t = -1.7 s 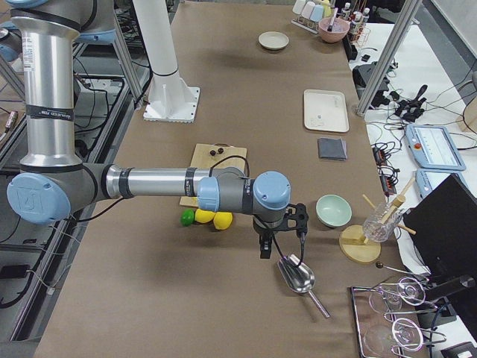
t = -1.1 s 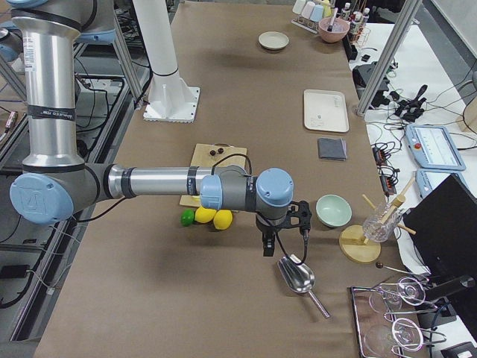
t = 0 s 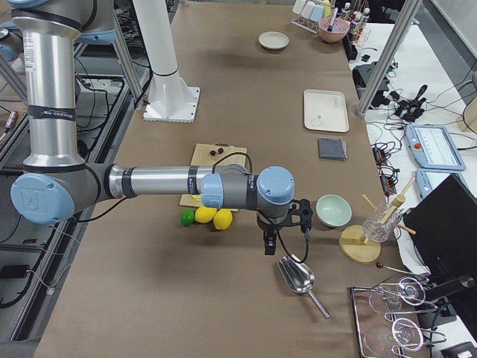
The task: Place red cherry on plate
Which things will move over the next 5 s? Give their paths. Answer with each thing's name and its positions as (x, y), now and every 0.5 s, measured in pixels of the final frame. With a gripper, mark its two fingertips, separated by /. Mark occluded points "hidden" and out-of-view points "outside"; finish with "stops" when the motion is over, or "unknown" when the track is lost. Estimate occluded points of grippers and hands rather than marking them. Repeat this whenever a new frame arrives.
right gripper: outside outside outside outside outside outside (271, 27)/(271, 24) (268, 34)/(268, 31) (267, 37)/(267, 34) (269, 35)/(269, 33) (271, 37)/(271, 35)

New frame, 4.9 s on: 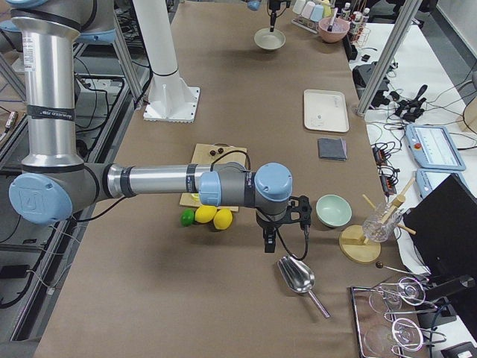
round cream plate: (269, 39) (271, 58) (274, 78) (271, 93) (262, 103) stops
left gripper: (269, 252)/(269, 248) (271, 249)/(271, 246) (273, 247)/(273, 243) (275, 234)/(275, 230) (279, 207)/(279, 204) (264, 183)/(264, 180) (249, 160)/(249, 157) (233, 153)/(233, 151) (221, 155)/(221, 152) (221, 158)/(221, 155) (222, 154)/(222, 151)
right gripper: (271, 32)/(271, 30) (271, 51)/(271, 49) (270, 70)/(270, 68) (266, 85)/(266, 82) (258, 94)/(258, 92) (263, 87)/(263, 85) (269, 81)/(269, 78) (277, 72)/(277, 69) (284, 64)/(283, 61) stops

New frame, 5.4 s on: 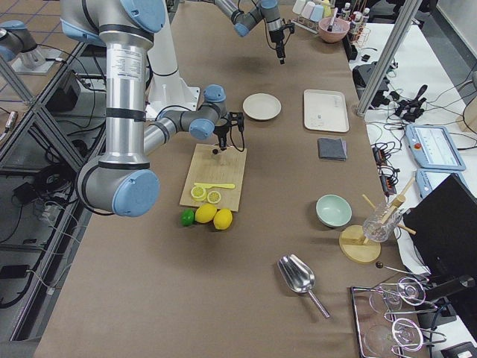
dark red cherry pair: (219, 150) (233, 126) (246, 109) (255, 109) (263, 108) stops
left gripper: (224, 150)/(224, 148) (238, 126)/(238, 124) (251, 108)/(251, 106) (259, 106)/(259, 104) (267, 104)/(267, 102) (269, 118)/(269, 115) (272, 131)/(272, 128) (277, 152)/(278, 148) (300, 219)/(304, 216) (289, 255)/(292, 252) (286, 263)/(288, 259)

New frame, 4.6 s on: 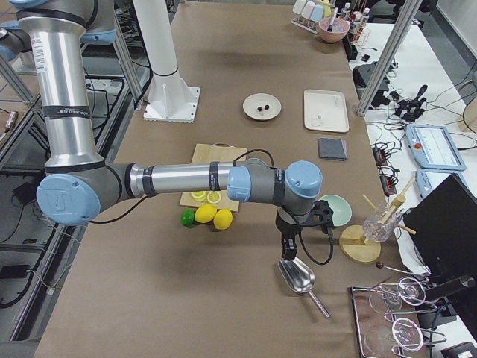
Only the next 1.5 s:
left gripper: (288, 260)/(290, 257) (286, 264)/(288, 260) (284, 267)/(285, 263) (282, 270)/(283, 266)

